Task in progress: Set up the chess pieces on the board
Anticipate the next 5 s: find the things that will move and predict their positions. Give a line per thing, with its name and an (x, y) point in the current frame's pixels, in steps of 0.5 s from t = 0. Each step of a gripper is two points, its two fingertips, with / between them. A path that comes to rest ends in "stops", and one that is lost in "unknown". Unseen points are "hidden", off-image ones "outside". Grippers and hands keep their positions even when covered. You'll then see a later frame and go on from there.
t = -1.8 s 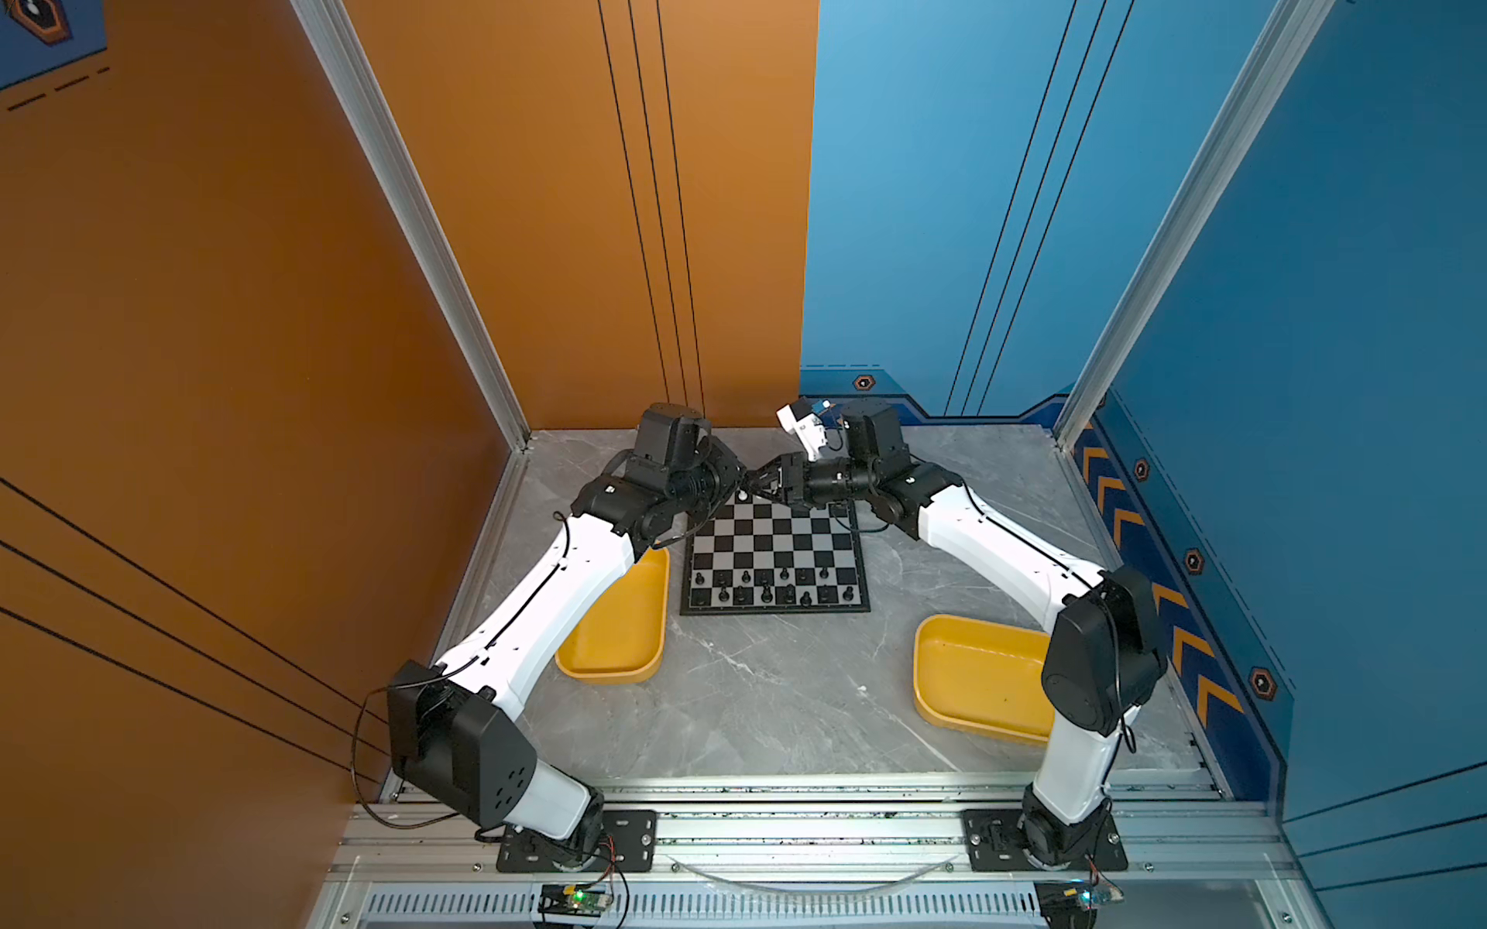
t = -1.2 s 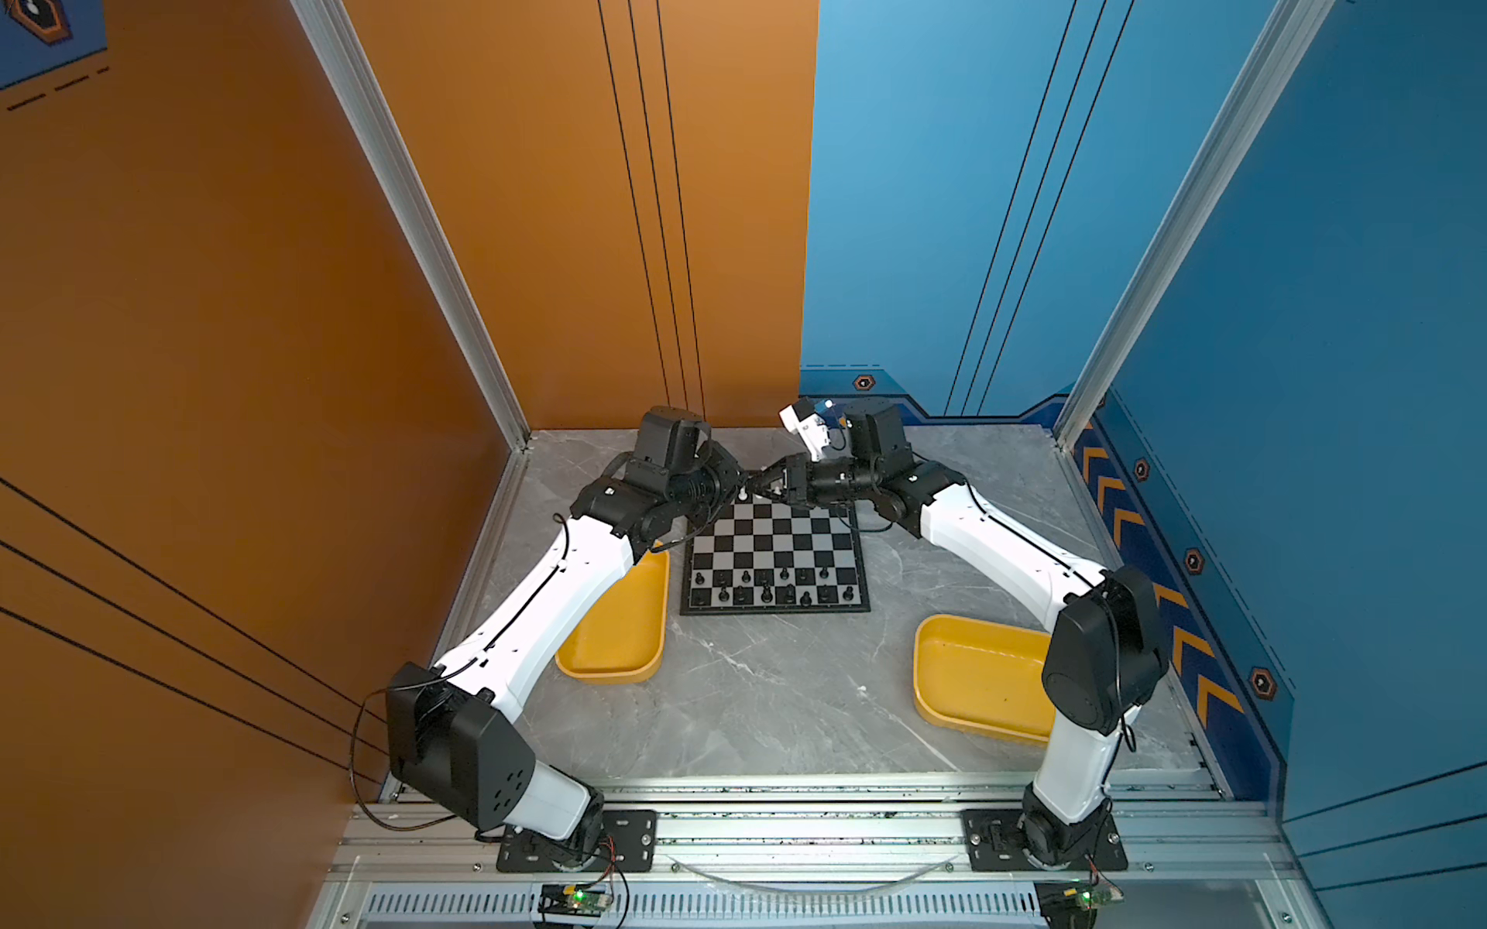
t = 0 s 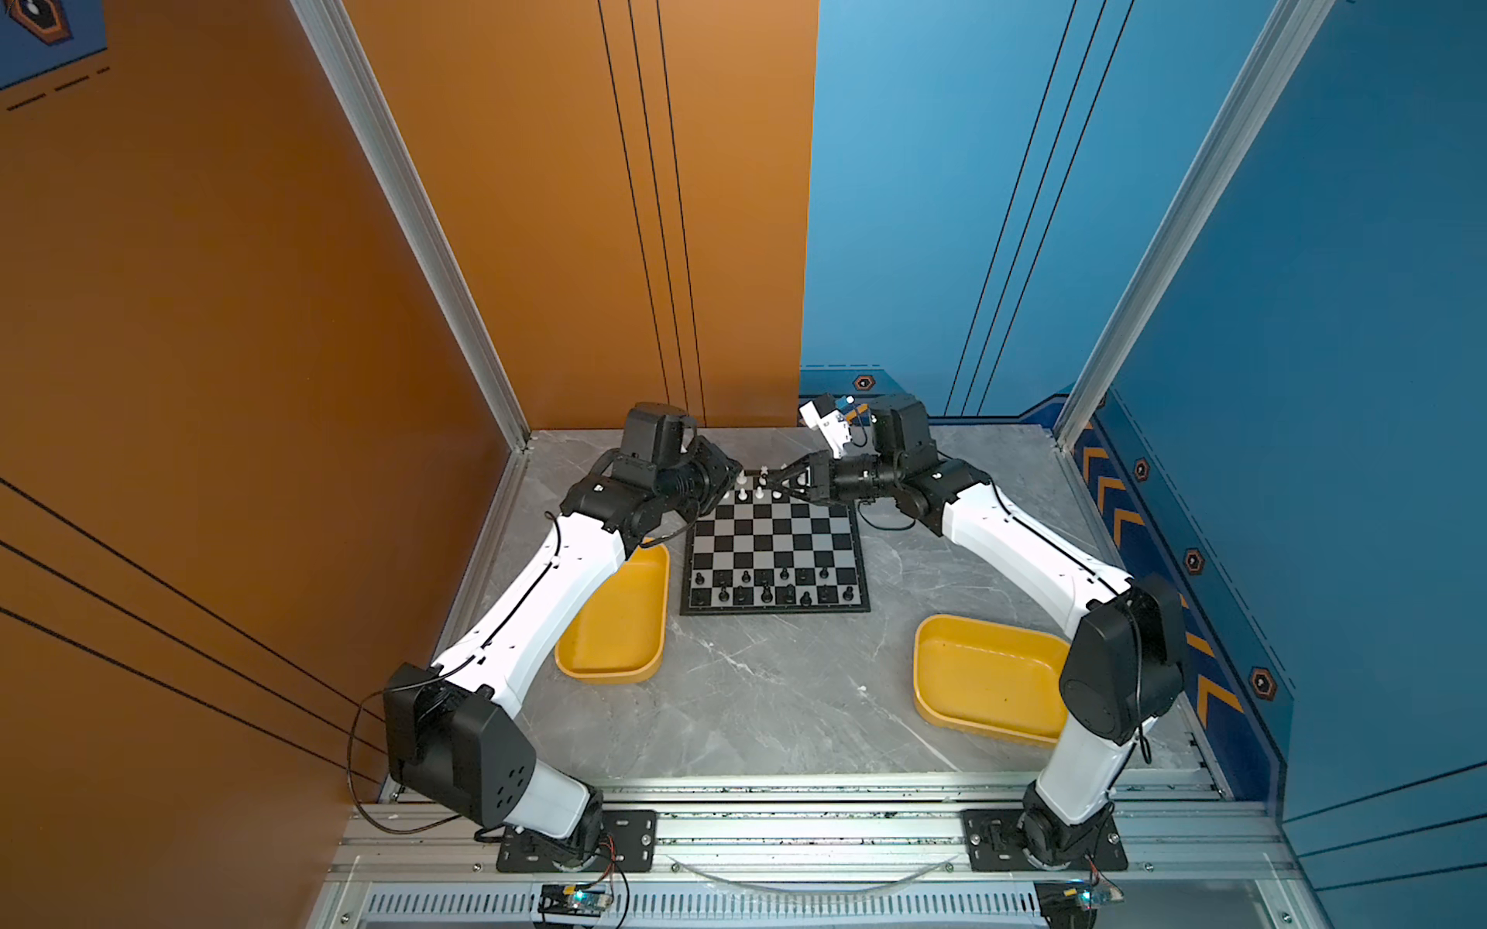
left gripper: (741, 471)/(734, 485) (755, 471)/(746, 488) (770, 475)/(762, 493) (783, 483)/(776, 499) (785, 488)/(778, 501) (785, 492)/(778, 502) (784, 492)/(777, 502) (776, 491)/(770, 502) (797, 525)/(790, 533) (827, 569)/(815, 571) (853, 564)/(841, 567)
right gripper: (767, 478)/(769, 488) (774, 488)/(776, 497) (777, 491)/(779, 500) (778, 492)/(781, 502) (778, 496)/(781, 505) (778, 497)/(781, 506) (778, 497)/(781, 506) (777, 499)/(779, 508) (832, 502)/(834, 511) (901, 506)/(904, 513) (920, 525)/(920, 532)

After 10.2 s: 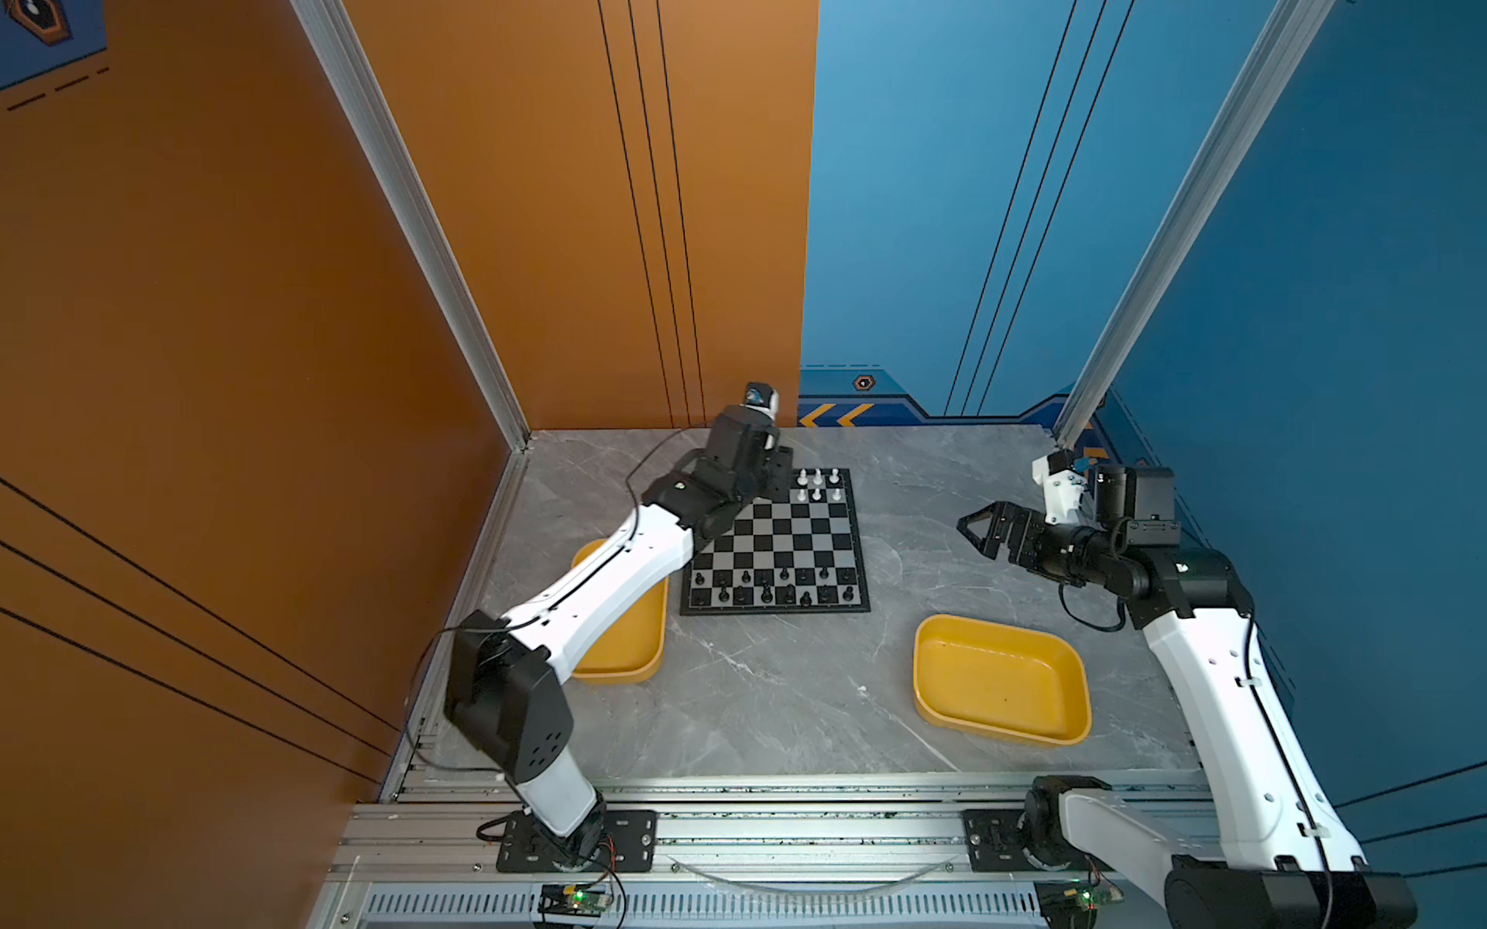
left gripper: (790, 483)/(774, 485) (798, 569)/(781, 567) (812, 611)/(797, 607) (823, 605)/(809, 601) (826, 593)/(811, 589) (828, 576)/(811, 573) (801, 557)/(783, 555) (698, 551)/(667, 550) (601, 559)/(555, 566) (617, 556)/(562, 563) (634, 553)/(571, 560)
right gripper: (957, 523)/(960, 530) (944, 518)/(946, 525) (942, 518)/(944, 525) (947, 522)/(950, 530) (947, 522)/(949, 530) (946, 521)/(947, 528) (946, 507)/(947, 515) (959, 512)/(958, 529) (963, 559)/(959, 590) stops

